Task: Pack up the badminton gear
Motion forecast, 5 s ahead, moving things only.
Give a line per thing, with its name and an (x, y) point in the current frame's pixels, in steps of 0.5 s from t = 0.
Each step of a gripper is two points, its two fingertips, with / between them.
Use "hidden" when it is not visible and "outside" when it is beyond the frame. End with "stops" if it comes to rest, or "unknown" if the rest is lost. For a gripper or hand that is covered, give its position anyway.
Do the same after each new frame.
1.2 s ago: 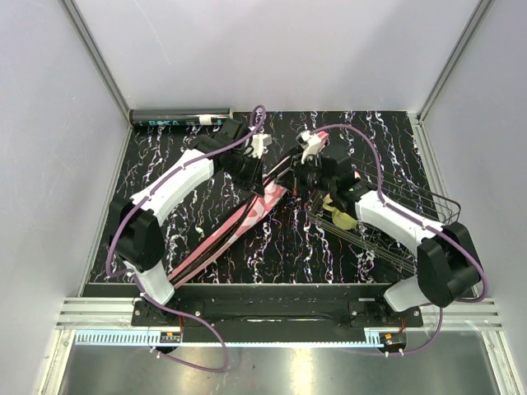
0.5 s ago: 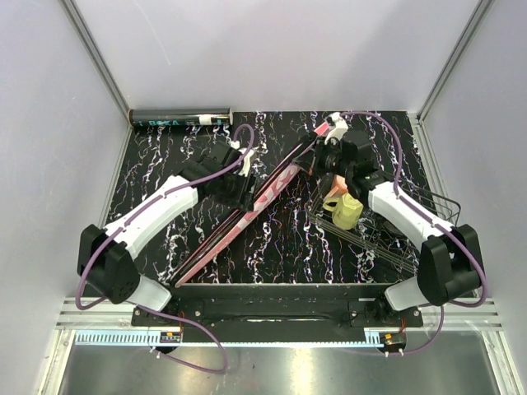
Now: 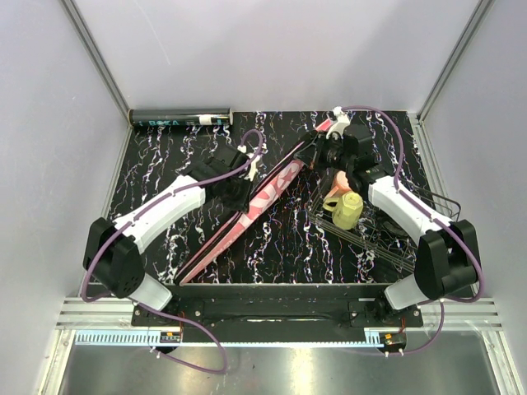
pink racket bag: (259, 197) (270, 191) (270, 189) (269, 188) (270, 190) (270, 190) (270, 190) (270, 190) (272, 186) (274, 182) (273, 180)
robot's left gripper: (246, 210)/(246, 210) (259, 197)/(260, 198) (260, 198)/(261, 198) (258, 199)/(258, 199) (261, 200)/(261, 200) (262, 200)/(262, 201) (259, 200)/(263, 201) (254, 170)/(269, 171) (276, 172)/(282, 172) (280, 160)/(280, 160) (278, 157)/(279, 157)
robot's right gripper: (296, 156)/(296, 156) (275, 175)/(275, 175) (269, 188)/(269, 188) (264, 186)/(268, 186) (267, 188)/(271, 186) (263, 192)/(265, 190) (263, 192)/(263, 192) (264, 193)/(264, 193) (265, 193)/(265, 193) (249, 211)/(249, 211) (228, 266)/(228, 266)

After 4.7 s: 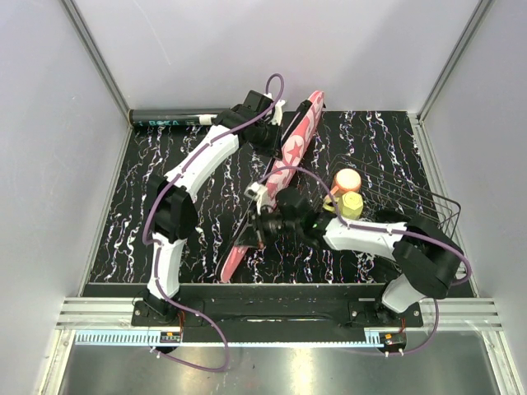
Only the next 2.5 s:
pink racket bag: (275, 180) (269, 179) (261, 177) stops
robot's left gripper: (280, 157)/(280, 157) (276, 153)/(276, 153) (269, 147)/(270, 147) (270, 155)/(271, 155) (274, 162)/(286, 170) (248, 132)/(269, 138)
robot's right gripper: (235, 244)/(235, 244) (222, 283)/(222, 283) (224, 281)/(231, 265) (278, 224)/(295, 214) (289, 222)/(308, 215) (302, 214)/(325, 210)

